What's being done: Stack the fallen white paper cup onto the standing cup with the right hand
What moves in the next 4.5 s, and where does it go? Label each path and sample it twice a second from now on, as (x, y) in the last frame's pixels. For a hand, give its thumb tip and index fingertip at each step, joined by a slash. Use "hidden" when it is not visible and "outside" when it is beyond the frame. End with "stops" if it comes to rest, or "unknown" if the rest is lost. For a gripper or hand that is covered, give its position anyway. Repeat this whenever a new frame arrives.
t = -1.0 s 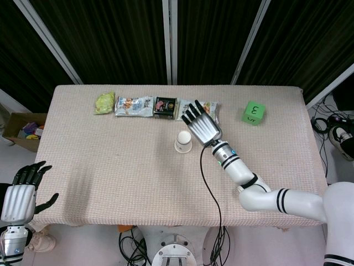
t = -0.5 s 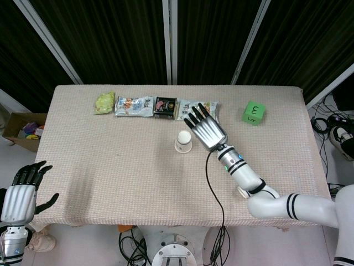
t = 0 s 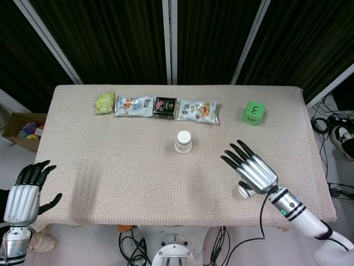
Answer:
white paper cup: (248, 188) (248, 189) (247, 189) (235, 176) (206, 147) (184, 132) (181, 132) (182, 136) (184, 140) (184, 140)
left robot hand: (61, 194)/(56, 166) (61, 197)/(56, 169) (58, 200)/(52, 172) (57, 200)/(51, 172) (57, 199)/(50, 171) (55, 198)/(49, 171) (54, 199)/(48, 171) (55, 200)/(49, 172) (56, 199)/(50, 172) (56, 196)/(51, 168)
right robot hand: (240, 183)/(221, 157) (257, 198)/(237, 176) (248, 194)/(234, 182) (235, 183)/(226, 170) (204, 154)/(202, 134) (181, 139)/(181, 118) (178, 139)/(179, 118) (182, 143)/(180, 121) (200, 152)/(199, 120) (236, 154)/(236, 119)

